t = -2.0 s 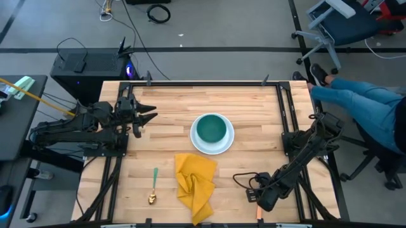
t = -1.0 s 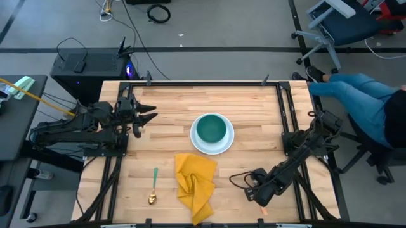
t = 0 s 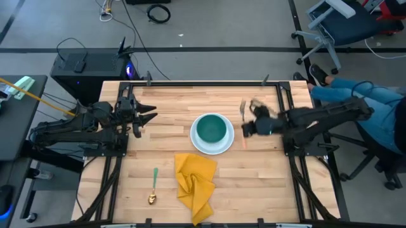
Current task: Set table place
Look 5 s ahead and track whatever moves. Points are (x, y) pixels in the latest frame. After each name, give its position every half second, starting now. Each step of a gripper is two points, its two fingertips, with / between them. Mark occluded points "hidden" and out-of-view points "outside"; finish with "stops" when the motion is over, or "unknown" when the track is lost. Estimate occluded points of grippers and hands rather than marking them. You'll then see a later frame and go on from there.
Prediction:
fork with orange handle: (244, 124) (248, 92) (247, 119) (243, 127) (241, 130) stops
robot's right gripper: (243, 127)/(244, 127) (247, 95)/(248, 95) (247, 121)/(249, 121) (243, 128)/(245, 128) (241, 132)/(242, 132) (240, 133)/(242, 133) (240, 133)/(242, 134) (239, 134)/(242, 134) (239, 136)/(242, 136) (233, 140)/(236, 140) (235, 141)/(237, 141)

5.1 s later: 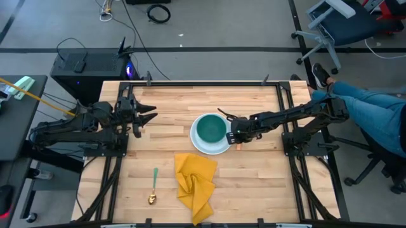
robot's right gripper: (235, 141)/(238, 141) (236, 144)/(238, 144) (235, 143)/(237, 143) (249, 139)/(252, 138) (250, 141)/(253, 140) (247, 144)/(250, 143) (246, 146)/(248, 145) (244, 147)/(247, 146) (242, 148)/(244, 147) (242, 147)/(245, 146) (243, 151)/(246, 149)

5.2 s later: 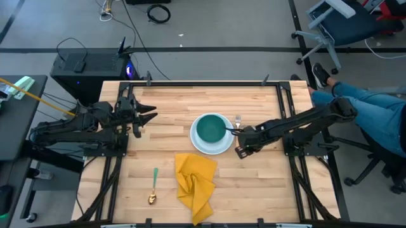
robot's left gripper: (156, 107)/(157, 113) (156, 107)/(157, 113) (156, 107)/(157, 113) (154, 103)/(155, 109) (155, 104)/(155, 109) (157, 107)/(157, 112) (166, 148)/(166, 151) (152, 162)/(155, 163) (150, 176)/(153, 177) (153, 179)/(156, 181) (153, 181)/(157, 182)
robot's right gripper: (245, 152)/(247, 151) (262, 159)/(265, 157) (264, 162)/(266, 160) (256, 158)/(258, 156) (244, 150)/(244, 146) (269, 138)/(267, 134) (261, 150)/(260, 147) (261, 151)/(259, 147) (259, 153)/(257, 150) stops

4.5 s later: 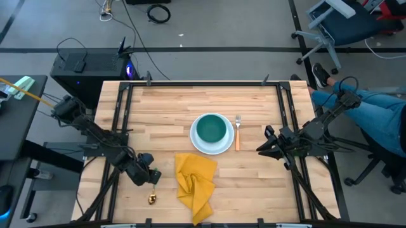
gold spoon with green handle: (154, 186) (154, 186) (154, 186) (154, 186) (154, 186) (155, 186) (158, 180) (168, 162) (178, 145) (192, 133) (207, 123)
robot's left gripper: (153, 179)/(156, 181) (153, 181)/(157, 182) (152, 185)/(155, 186) (153, 187)/(156, 188) (153, 188)/(156, 189) (153, 185)/(155, 186) (160, 178)/(161, 178) (167, 165)/(168, 165) (177, 149)/(177, 149) (188, 115)/(188, 115) (214, 114)/(214, 114)

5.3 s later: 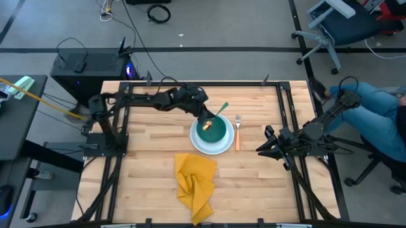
gold spoon with green handle: (216, 117) (217, 120) (218, 122) (218, 124) (218, 125) (217, 125) stops
robot's left gripper: (215, 116)/(215, 116) (216, 118)/(216, 118) (218, 123)/(218, 123) (218, 123)/(218, 123) (218, 125)/(218, 125) (216, 125)/(217, 125) (216, 124)/(217, 124) (217, 123)/(217, 125) (221, 122)/(221, 124) (203, 111)/(204, 113) (187, 117)/(188, 119)

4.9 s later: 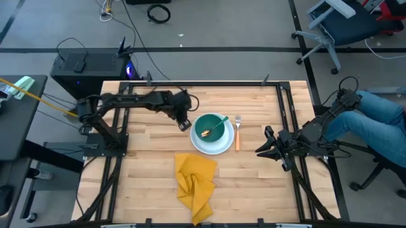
robot's left gripper: (184, 117)/(186, 119) (195, 117)/(196, 119) (197, 122)/(198, 124) (196, 119)/(197, 121) (194, 109)/(195, 111) (190, 116)/(190, 118) (194, 122)/(193, 125) (167, 106)/(166, 110) (139, 99)/(138, 103) (125, 106)/(125, 109) (142, 113)/(141, 117)
robot's right gripper: (257, 155)/(255, 152) (257, 155)/(255, 152) (257, 155)/(255, 152) (257, 155)/(255, 152) (257, 155)/(255, 152) (267, 174)/(264, 172) (244, 125)/(244, 122) (253, 101)/(253, 98) (272, 101)/(272, 98) (277, 107)/(277, 104) (262, 113)/(262, 110)

